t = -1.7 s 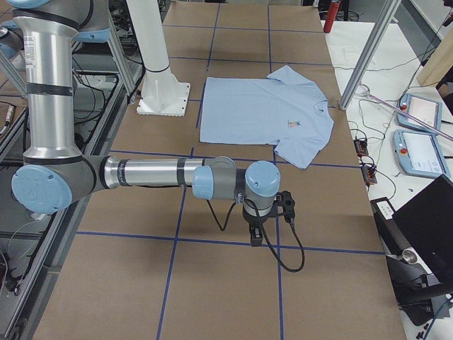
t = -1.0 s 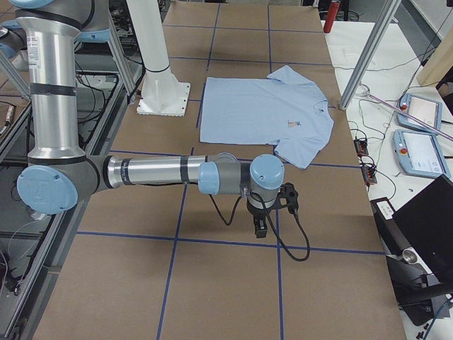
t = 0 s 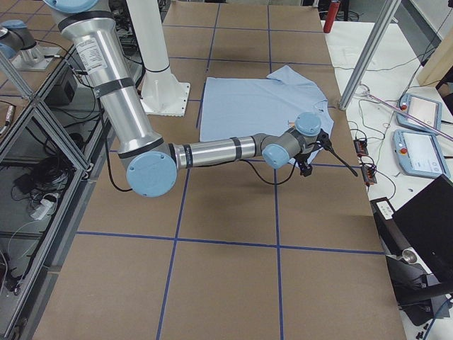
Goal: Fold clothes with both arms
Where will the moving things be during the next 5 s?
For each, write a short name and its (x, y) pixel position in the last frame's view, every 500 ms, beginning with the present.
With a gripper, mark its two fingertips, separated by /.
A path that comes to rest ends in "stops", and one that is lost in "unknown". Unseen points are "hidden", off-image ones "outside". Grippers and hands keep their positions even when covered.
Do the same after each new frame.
robot's right gripper: (292, 157)/(302, 174) (298, 145)/(307, 160) (301, 151)/(309, 166) (302, 157)/(310, 171) (300, 160)/(307, 173) (301, 164)/(305, 171) (302, 164)/(304, 169) (302, 163)/(305, 168) (304, 164)/(304, 164) (306, 140)/(306, 140) (301, 118)/(301, 119)

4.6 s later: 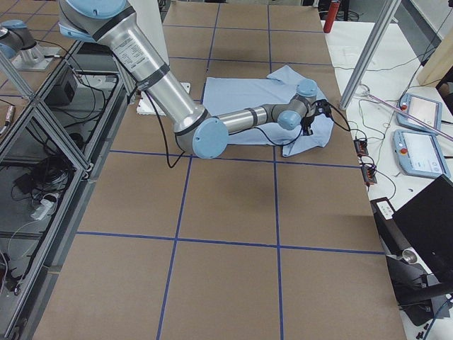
robot's left gripper: outside/(273, 1) outside/(273, 1) outside/(274, 1) outside/(277, 4) (283, 18)/(283, 22) (283, 43)/(285, 49) (285, 58)/(288, 64) (286, 61)/(289, 67) (286, 62)/(289, 68) stops
robot's right gripper: (305, 134)/(305, 134) (301, 118)/(301, 118) (303, 114)/(305, 118) (303, 98)/(305, 109) (296, 93)/(297, 105) (288, 101)/(288, 115) (279, 106)/(281, 120) stops

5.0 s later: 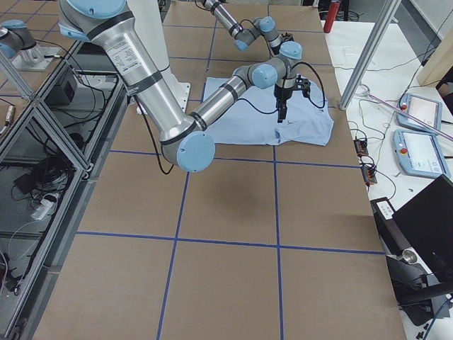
robot's left gripper: (286, 66)/(288, 70) (287, 67)/(287, 68) (287, 69)/(287, 69) (292, 85)/(292, 85) (293, 91)/(294, 93) (292, 86)/(296, 93) (276, 74)/(278, 81) (255, 53)/(255, 59) (252, 51)/(251, 56) stops
robot's right gripper: (278, 109)/(279, 122) (278, 110)/(280, 124) (280, 112)/(282, 126) (281, 111)/(283, 125) (281, 112)/(283, 126) (281, 111)/(283, 125) (265, 109)/(265, 123) (229, 119)/(227, 133) (209, 132)/(207, 147) (206, 132)/(203, 146) (204, 132)/(202, 144)

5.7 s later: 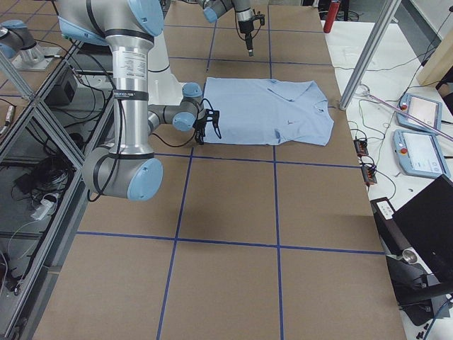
light blue T-shirt: (270, 110) (270, 110) (270, 110) (270, 110) (270, 110) (270, 110) (269, 109) (267, 108) (265, 107) (259, 106) (250, 106)
robot's left gripper: (251, 51)/(251, 57) (251, 51)/(251, 57) (245, 55)/(245, 61) (220, 68)/(222, 75) (206, 75)/(209, 82) (208, 76)/(210, 83) (208, 77)/(210, 83) (209, 80)/(209, 81) (208, 77)/(208, 77) (197, 67)/(197, 68) (187, 63)/(187, 64)
robot's right gripper: (203, 136)/(202, 144) (203, 139)/(202, 140) (204, 134)/(204, 134) (204, 125)/(204, 125) (205, 124)/(205, 124) (205, 124)/(205, 124) (205, 124)/(205, 124) (205, 124)/(205, 125) (203, 123)/(203, 123) (190, 121)/(190, 121) (171, 115)/(171, 115)

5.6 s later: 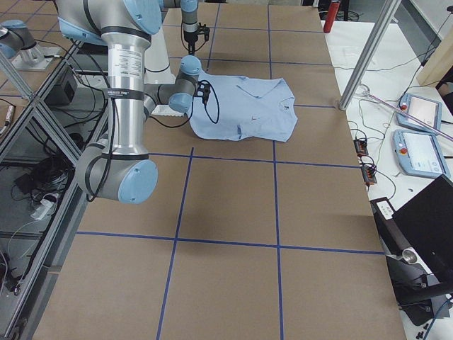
light blue T-shirt: (240, 105) (245, 104) (251, 103) (256, 103) (261, 104) (263, 105) stops
robot's left gripper: (192, 61)/(192, 61) (214, 55)/(214, 56) (240, 60)/(240, 61) (258, 60)/(258, 60) (269, 66)/(269, 66) (274, 68)/(274, 68) (280, 67)/(280, 67) (282, 70)/(282, 70) (283, 70)/(283, 71) (281, 67)/(284, 73) (280, 64)/(284, 71)
robot's right gripper: (182, 107)/(182, 108) (217, 106)/(217, 107) (247, 108)/(247, 109) (265, 112)/(265, 112) (283, 113)/(283, 114) (294, 120)/(293, 120) (295, 124)/(295, 124) (295, 125)/(294, 125) (293, 124)/(293, 124) (295, 117)/(292, 127) (295, 110)/(290, 125)

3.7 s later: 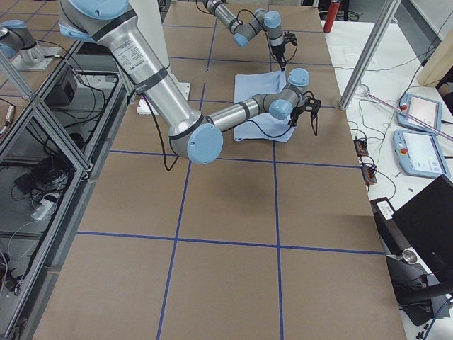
light blue T-shirt: (265, 106) (265, 107) (265, 107) (265, 107) (265, 107) (265, 107) (265, 107) (265, 107) (265, 107) (260, 109) (252, 112)
robot's left gripper: (282, 70)/(283, 71) (282, 70)/(283, 72) (280, 65)/(285, 73) (278, 61)/(283, 69) (275, 57)/(279, 64) (270, 55)/(274, 62) stops
robot's right gripper: (294, 125)/(294, 125) (294, 122)/(293, 125) (296, 112)/(291, 126) (289, 109)/(285, 124) (271, 110)/(268, 126) (252, 115)/(249, 131) (244, 124)/(241, 139) (241, 126)/(238, 140) (239, 131)/(238, 136) (235, 134)/(235, 134) (214, 132)/(214, 132)

